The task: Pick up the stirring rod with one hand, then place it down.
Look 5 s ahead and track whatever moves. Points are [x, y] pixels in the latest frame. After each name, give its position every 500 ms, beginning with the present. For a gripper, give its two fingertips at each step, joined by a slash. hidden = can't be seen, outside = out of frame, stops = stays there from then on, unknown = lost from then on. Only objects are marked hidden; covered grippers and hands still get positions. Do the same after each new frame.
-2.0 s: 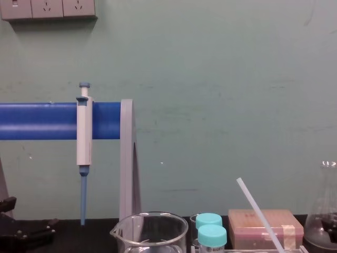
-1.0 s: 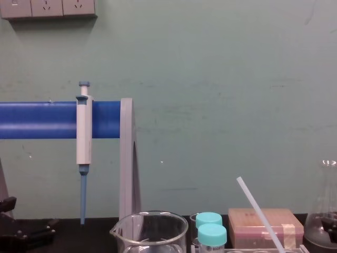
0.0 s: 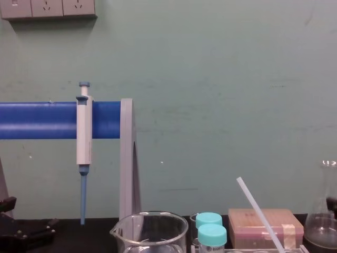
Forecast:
translucent white stirring rod: [279, 246] [279, 246] [279, 246] [279, 246] [279, 246] [279, 246] [277, 246] [276, 244] [276, 234] [289, 216] [306, 180]
right black gripper: [328, 203]/[336, 199] [293, 208]/[307, 201] [258, 213]/[277, 203] [231, 219]/[253, 205] [232, 226]/[252, 209] [234, 222]/[248, 211] [240, 218]/[245, 214] [242, 215]/[244, 212] [244, 201]/[247, 197] [264, 178]/[267, 174] [286, 139]/[290, 134]

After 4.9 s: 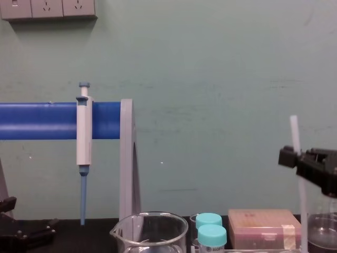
translucent white stirring rod: [303, 200] [315, 103] [311, 107] [308, 114] [310, 117] [312, 118] [312, 121] [310, 125] [309, 128] [308, 132] [305, 151]
right black gripper: [282, 158]/[285, 153] [302, 62]/[307, 59] [296, 67]/[301, 63] [292, 73]/[297, 70] [294, 76]/[299, 73] [297, 77]/[301, 74] [296, 79]/[301, 76] [294, 83]/[299, 80] [293, 87]/[297, 83] [292, 91]/[296, 88] [288, 111]/[292, 107]

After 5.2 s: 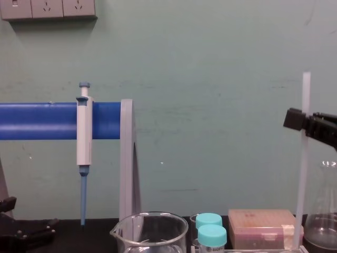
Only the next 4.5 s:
translucent white stirring rod: [304, 159] [305, 188] [302, 206] [298, 226] [295, 239] [289, 242] [282, 246] stops
right black gripper: [287, 119]/[291, 115] [286, 146]/[289, 142] [284, 163]/[287, 159] [279, 184]/[283, 180] [276, 197]/[280, 193] [272, 200]/[281, 192] [268, 202]/[282, 192] [287, 207]/[299, 197] [312, 211]/[320, 204] [332, 215]/[336, 209]

